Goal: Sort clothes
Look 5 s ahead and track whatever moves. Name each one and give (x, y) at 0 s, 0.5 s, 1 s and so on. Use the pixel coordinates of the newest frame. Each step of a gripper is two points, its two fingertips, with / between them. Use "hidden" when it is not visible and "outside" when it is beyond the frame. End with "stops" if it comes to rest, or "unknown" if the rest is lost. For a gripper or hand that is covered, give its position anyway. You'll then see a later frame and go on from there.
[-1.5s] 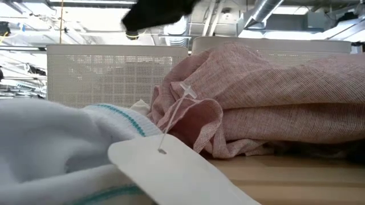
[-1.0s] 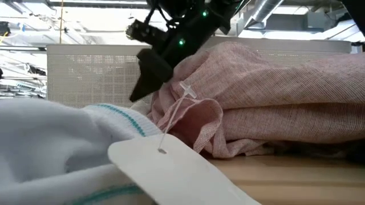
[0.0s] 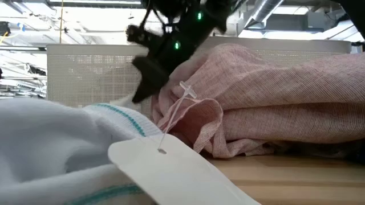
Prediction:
plain white sock: (130, 112) (148, 63) (166, 14) hidden (234, 20) hidden hidden hidden hidden hidden hidden
robot's right gripper: (131, 96)/(131, 95) (121, 1)/(121, 1) outside outside outside (246, 35)/(247, 35) (240, 37)/(245, 36) (238, 33)/(244, 33) (232, 25)/(237, 26) (226, 7)/(230, 12) outside

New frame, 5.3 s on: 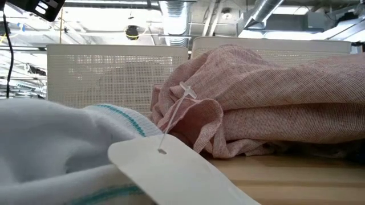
pink shirt: (263, 101) (263, 101) (263, 101) (263, 101) (263, 101) (248, 91) (188, 71) (152, 64) (189, 69) (189, 69) (164, 57)
white sock with teal stripe: (74, 155) (74, 155) (74, 155) (74, 155) (74, 155) (67, 153) (51, 153) (58, 155) (79, 153) stops
robot's left gripper: outside outside outside outside (50, 8)/outside outside outside outside outside outside outside
robot's right gripper: outside outside outside/(237, 10) (242, 38)/(233, 51) (250, 61)/(245, 67) outside outside outside outside outside outside

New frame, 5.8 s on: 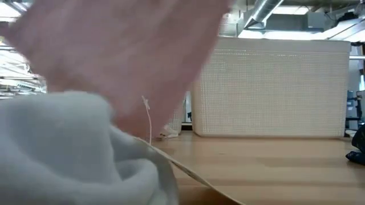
pink shirt: (123, 37) (165, 6) (174, 3) (197, 3) (221, 13) (241, 24) (247, 34) (248, 43) hidden hidden hidden
robot's left gripper: outside outside outside outside outside outside (212, 13)/(212, 11) (205, 29)/(204, 19) (198, 25)/(194, 13) outside outside
robot's right gripper: outside outside outside outside outside outside outside (255, 6)/(262, 7) outside/(259, 3) outside outside

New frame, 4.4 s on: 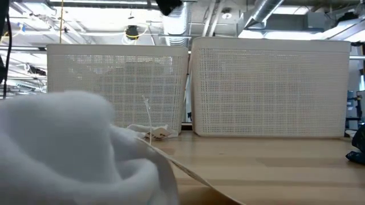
white sock with black logo: (128, 133) (128, 133) (128, 133) (128, 133) (128, 133) (128, 133) (128, 133) (124, 130) (124, 106) (121, 63) (123, 54)
robot's left gripper: (178, 2)/outside outside (101, 30)/(69, 11) (82, 70)/(51, 58) (78, 98)/(49, 89) (89, 114)/(67, 113) (98, 130)/(80, 135) (101, 124)/(101, 124) (115, 74)/(115, 74) (120, 2)/(120, 2) outside

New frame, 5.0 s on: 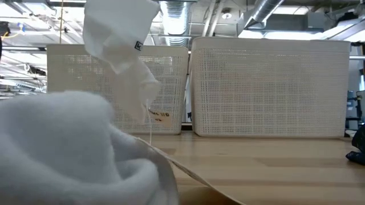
white sock with black logo: (123, 54) (128, 46) (129, 43) (133, 47) (153, 48) (178, 14) (207, 5) (228, 17) (245, 28) (255, 39) (261, 46)
robot's left gripper: outside outside outside outside outside (108, 2)/outside outside outside outside stops
robot's right gripper: outside outside outside outside outside outside outside outside outside (260, 19)/(261, 19) (262, 27)/(265, 27)

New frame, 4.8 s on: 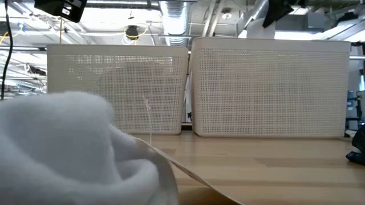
navy patterned garment: (362, 146) (362, 146) (362, 146) (362, 146) (362, 146) (362, 146) (362, 146) (362, 146) (359, 143) (343, 130) (285, 94)
robot's right gripper: (262, 26)/(263, 26) (261, 26)/(267, 27) (253, 3)/(259, 8) outside outside outside outside outside outside outside outside

